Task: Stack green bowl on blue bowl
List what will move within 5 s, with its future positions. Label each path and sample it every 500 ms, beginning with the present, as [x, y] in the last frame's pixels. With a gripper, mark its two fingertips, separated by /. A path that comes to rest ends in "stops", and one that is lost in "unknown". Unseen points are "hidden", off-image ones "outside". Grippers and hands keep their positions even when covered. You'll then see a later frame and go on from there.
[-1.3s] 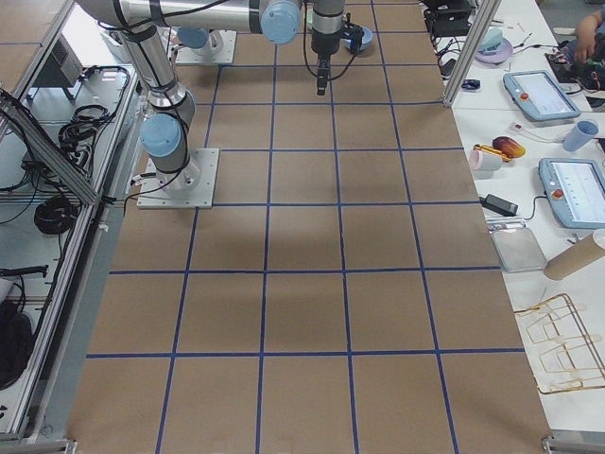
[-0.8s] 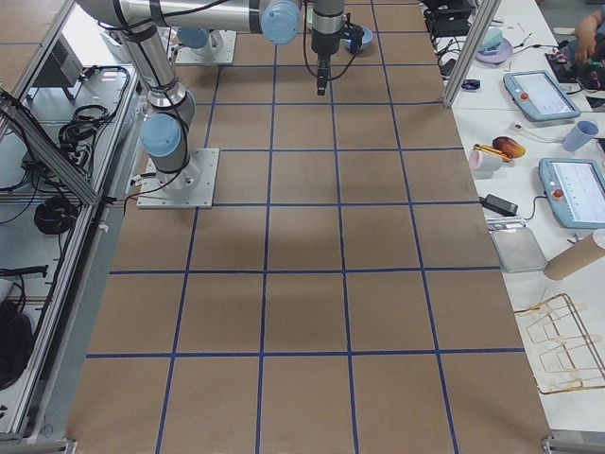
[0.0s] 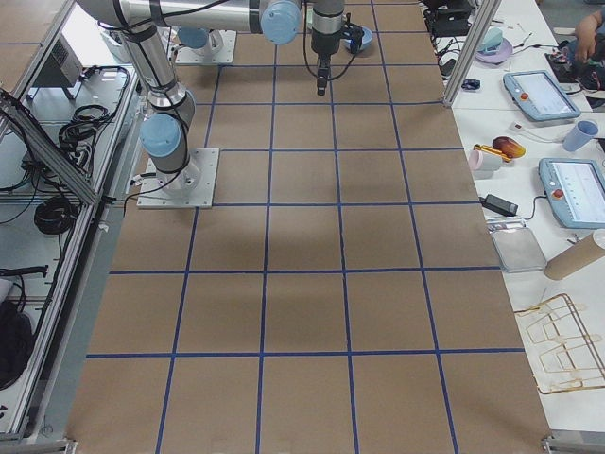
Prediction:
robot's left gripper: outside outside outside outside outside outside [308, 1]/[309, 9] [305, 9]/[306, 17] [304, 11]/[305, 19] [306, 15]/[307, 20] [307, 17]/[307, 19]

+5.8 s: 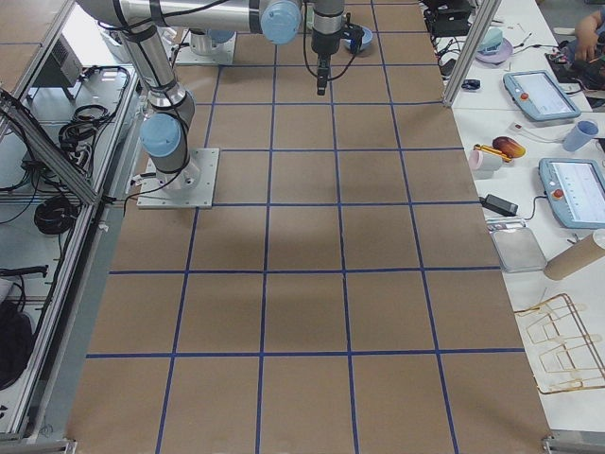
green bowl: hidden hidden hidden [342, 3] [348, 7] [356, 13] [359, 16] [360, 20] [361, 24] stops
robot's left gripper: [306, 16]/[306, 17] [308, 9]/[308, 10] outside outside [332, 7]/[332, 7] [339, 12]/[339, 12] [343, 15]/[343, 16] [345, 19]/[345, 19] [345, 21]/[345, 22] [344, 21]/[345, 23] [345, 12]/[347, 14]

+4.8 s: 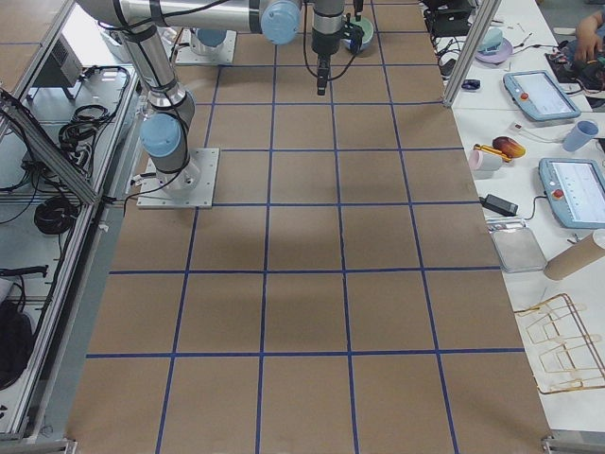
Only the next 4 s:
robot's left gripper: [345, 17]/[347, 19] outside outside outside outside stops

